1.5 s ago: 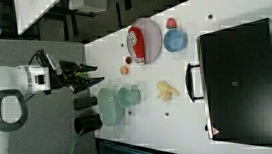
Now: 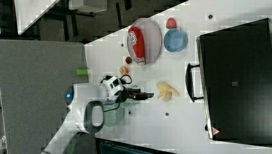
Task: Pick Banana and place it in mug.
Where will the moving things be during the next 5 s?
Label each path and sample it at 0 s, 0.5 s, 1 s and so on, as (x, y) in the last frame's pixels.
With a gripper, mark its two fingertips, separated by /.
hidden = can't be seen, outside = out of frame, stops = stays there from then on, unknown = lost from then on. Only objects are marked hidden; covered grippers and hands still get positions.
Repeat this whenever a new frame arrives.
yellow peeled toy banana: (167, 91) (167, 91) (167, 91) (158, 90) (147, 89) (131, 93) (115, 97) (98, 101) (108, 98) (126, 98) (128, 98)
black robot gripper: (153, 96)/(154, 94) (167, 92)/(164, 91) (173, 95)/(170, 94) (165, 95)/(162, 94) (152, 95)/(151, 94) (136, 99)/(134, 97) (120, 103)/(116, 100) (103, 107)/(98, 104) (112, 104)/(106, 100) (122, 103)/(115, 96) (119, 102)/(110, 94)

